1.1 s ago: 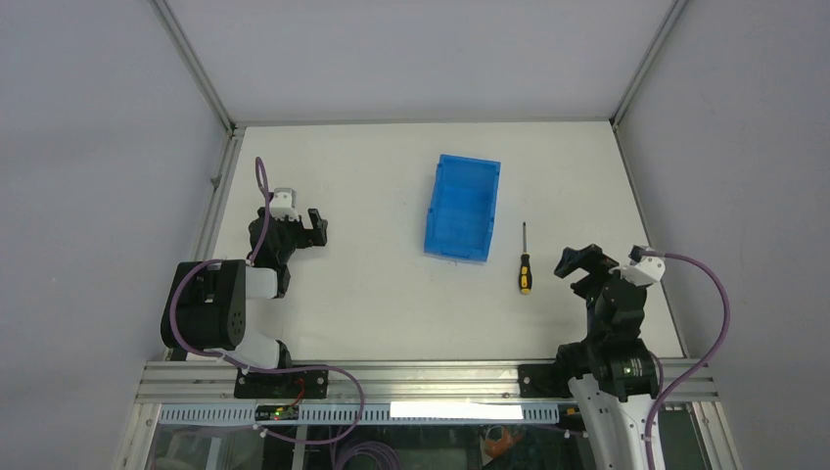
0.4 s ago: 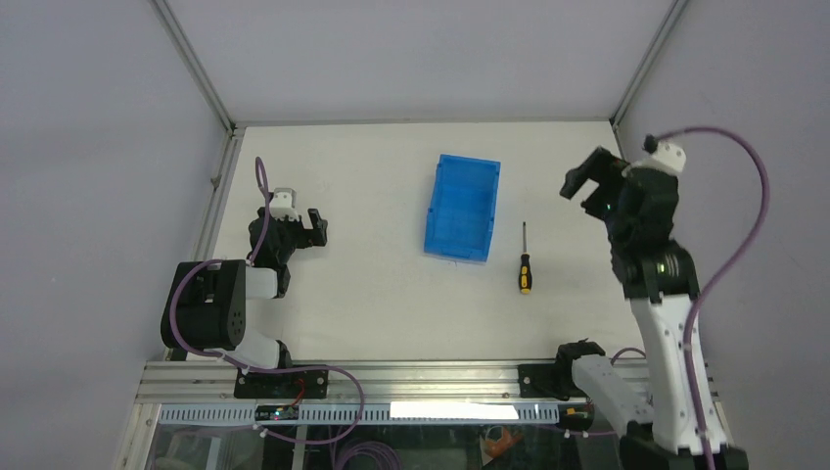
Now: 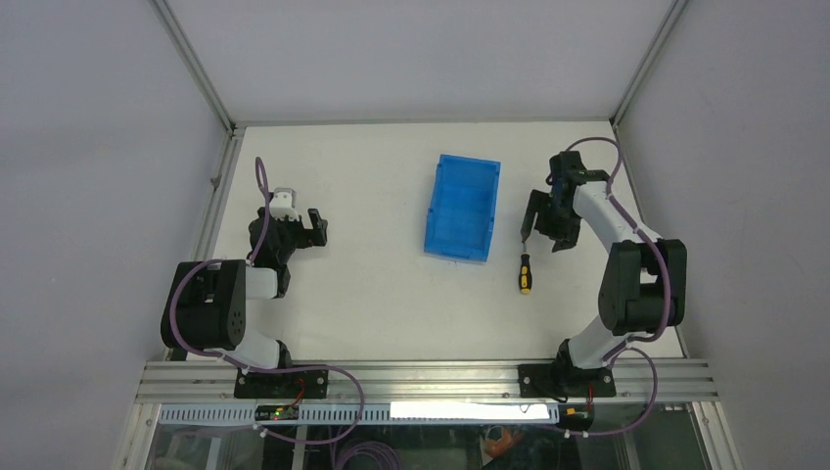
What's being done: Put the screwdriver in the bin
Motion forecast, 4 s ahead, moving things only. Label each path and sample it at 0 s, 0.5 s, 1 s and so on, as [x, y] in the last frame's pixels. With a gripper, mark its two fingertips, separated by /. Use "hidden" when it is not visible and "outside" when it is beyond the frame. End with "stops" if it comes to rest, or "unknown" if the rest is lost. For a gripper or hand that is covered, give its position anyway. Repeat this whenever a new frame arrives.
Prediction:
black and yellow screwdriver: [525, 260] [527, 255] [533, 227] [526, 187] [475, 204] [454, 214] [460, 218] stops
robot's right gripper: [525, 240]/[553, 248] [523, 267]/[534, 269] [535, 224]/[539, 224] [506, 187]/[512, 188] [458, 203]/[463, 203] [453, 226]/[462, 225] [454, 203]/[467, 202] [489, 187]/[531, 190] [516, 245]/[555, 250]

